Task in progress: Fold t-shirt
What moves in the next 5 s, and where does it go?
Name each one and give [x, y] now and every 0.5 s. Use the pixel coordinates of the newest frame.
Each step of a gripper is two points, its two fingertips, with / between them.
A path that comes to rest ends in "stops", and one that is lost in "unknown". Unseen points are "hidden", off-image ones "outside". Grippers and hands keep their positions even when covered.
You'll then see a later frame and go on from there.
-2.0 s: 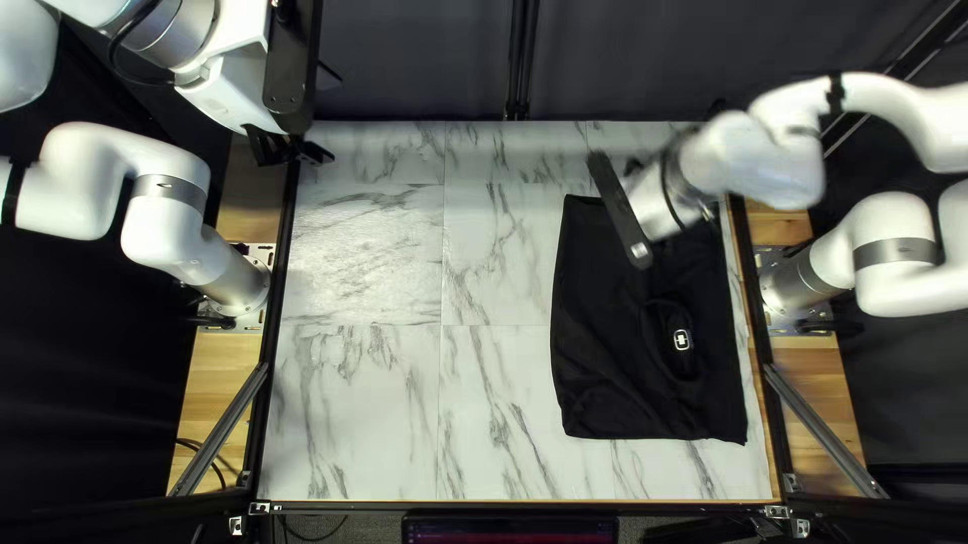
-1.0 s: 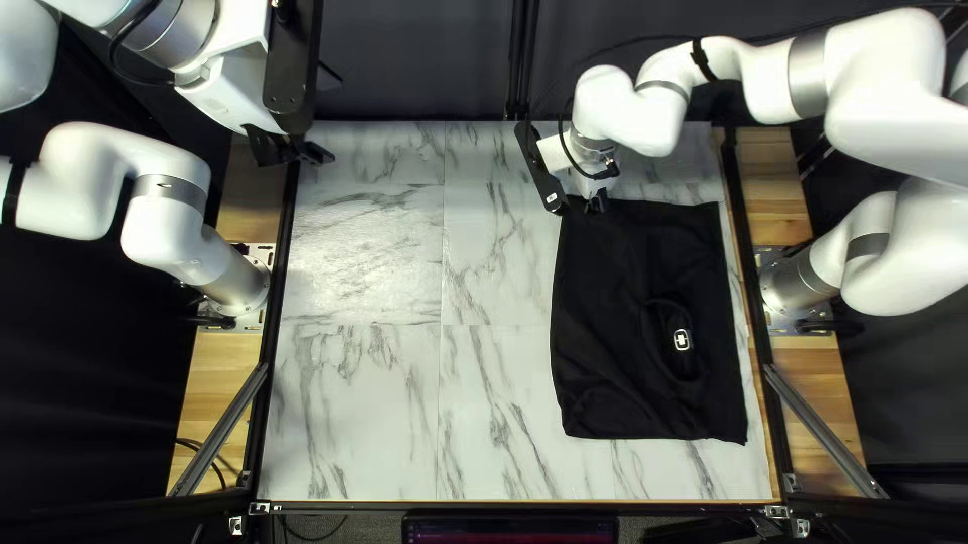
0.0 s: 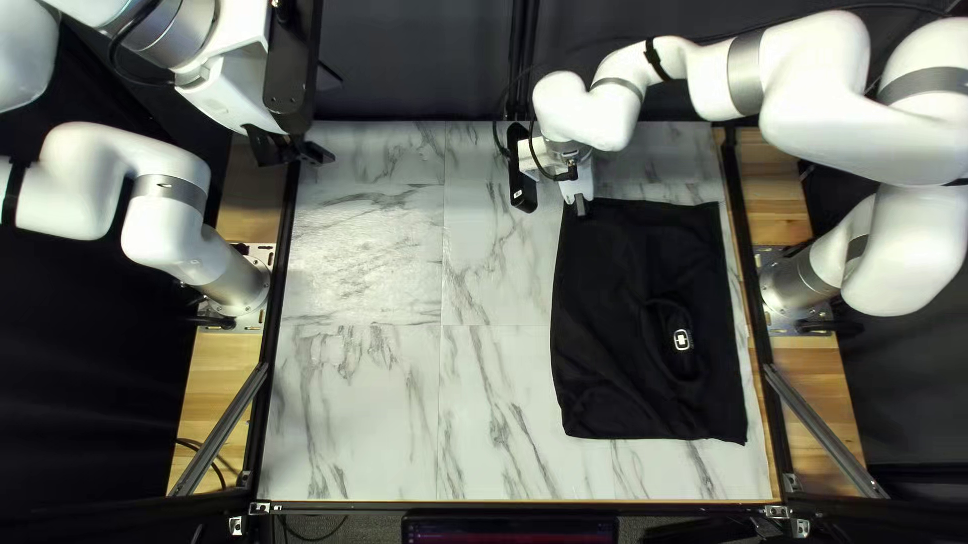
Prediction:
black t-shirt: [644, 320] [644, 320] [644, 320] [644, 320] [644, 320] [643, 320] [638, 317] [623, 308] [613, 300] [607, 296] [595, 290]
right gripper: [582, 216]/[573, 190] [582, 204]/[575, 192] [575, 206]/[571, 196] [570, 208]/[567, 199] [567, 210]/[564, 203] [565, 206]/[562, 203] [556, 198]/[553, 195] [532, 191]/[529, 189] [516, 188]/[513, 187] [506, 190]/[503, 187] [492, 190]/[489, 186]

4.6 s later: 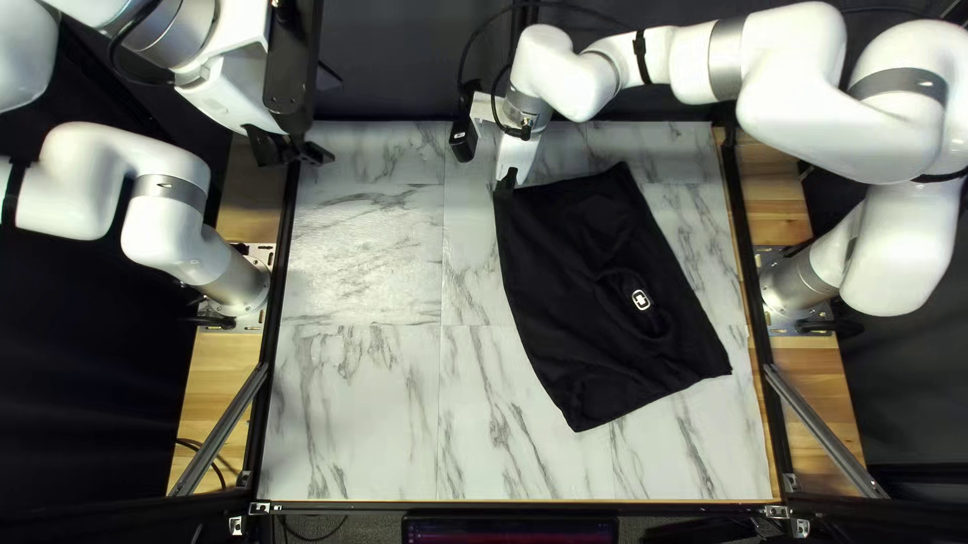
black t-shirt: [605, 295] [591, 289] [590, 289] [590, 289] [590, 289] [590, 289] [590, 289] [590, 289] [590, 289] [589, 289] [581, 295]
right gripper: [502, 190]/[499, 187] [489, 191]/[486, 186] [533, 218]/[521, 188] [605, 291]/[584, 247] [631, 361]/[606, 316] [592, 391]/[574, 349] [575, 414]/[562, 377] [572, 409]/[558, 372] [558, 397]/[546, 371] [534, 388]/[531, 382] [523, 399]/[520, 393]

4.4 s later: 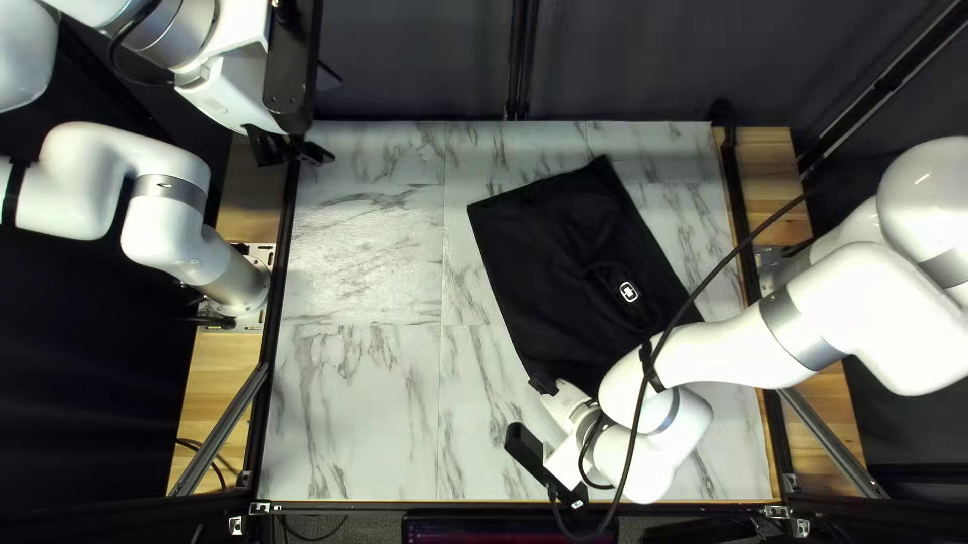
black t-shirt: [590, 289] [582, 294] [575, 299] [568, 304] [566, 307] stops
right gripper: [535, 387]/[532, 381] [524, 398]/[522, 392] [513, 408]/[511, 403] [508, 412]/[506, 406] [532, 387]/[526, 373] [556, 361]/[546, 340] [573, 336]/[560, 310] [573, 317]/[565, 297] [607, 312]/[601, 294] [613, 309]/[607, 290] [591, 297]/[585, 279]

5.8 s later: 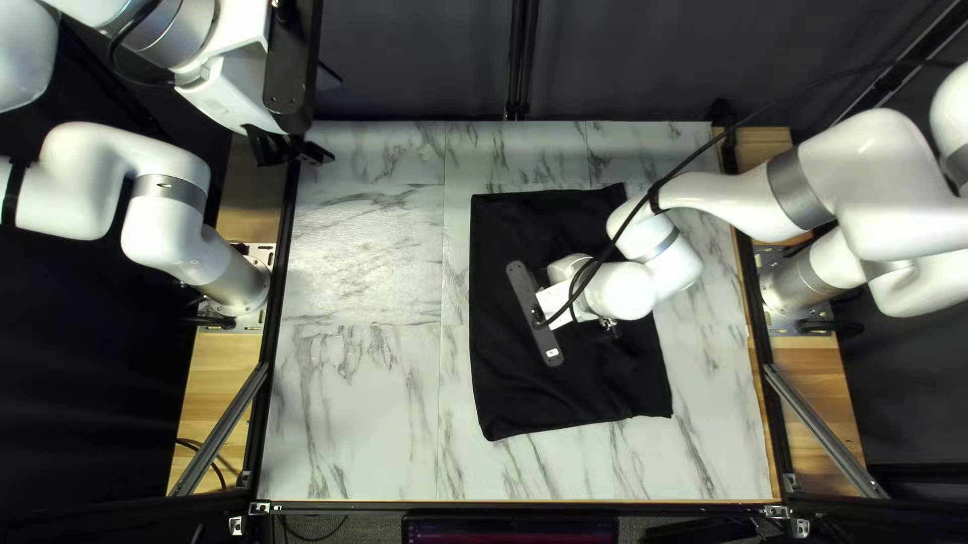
right gripper: [558, 277]/[551, 258] [585, 281]/[577, 263] [567, 289]/[559, 271] [560, 294]/[552, 276] [581, 294]/[574, 276] [585, 290]/[578, 272] [582, 283]/[575, 264] [601, 278]/[594, 260] [617, 285]/[610, 267] [641, 282]/[632, 252] [649, 243]/[632, 203]

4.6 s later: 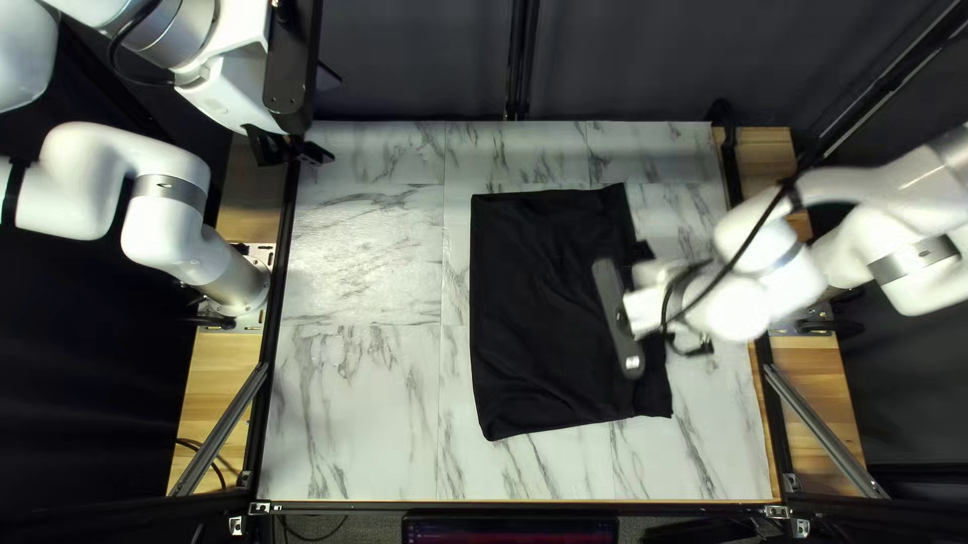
right gripper: [649, 280]/[638, 245] [649, 229]/[630, 187] [652, 216]/[629, 180] [634, 200]/[613, 177] [625, 198]/[605, 181] [619, 196]/[608, 186] [613, 193]/[610, 189] [607, 187]/[601, 181] [601, 181]/[593, 174] [607, 210]/[596, 195] [621, 263]/[607, 235]

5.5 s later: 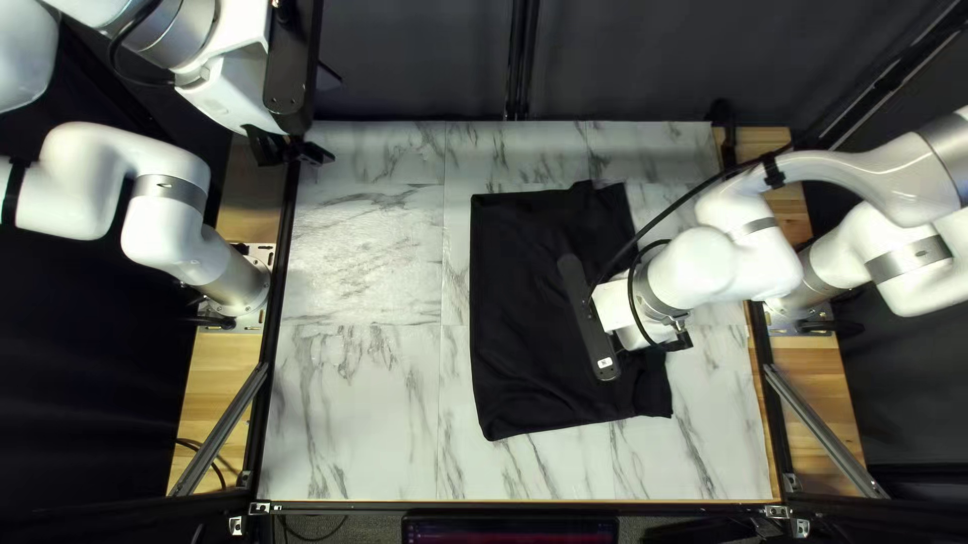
left gripper: [283, 162]/[331, 159] [283, 162]/[331, 159] [283, 162]/[331, 159] [283, 162]/[331, 159] [283, 162]/[331, 159] [283, 162]/[331, 159] [283, 162]/[331, 159] [283, 162]/[331, 159] [290, 162]/[338, 160] [335, 167]/[378, 165] [361, 169]/[402, 168]
right gripper: [634, 314]/[617, 274] [633, 371]/[619, 338] [630, 412]/[620, 389] [625, 404]/[621, 395] [635, 409]/[630, 400] [641, 415]/[636, 401] [652, 418]/[640, 388] [681, 420]/[661, 376] stops

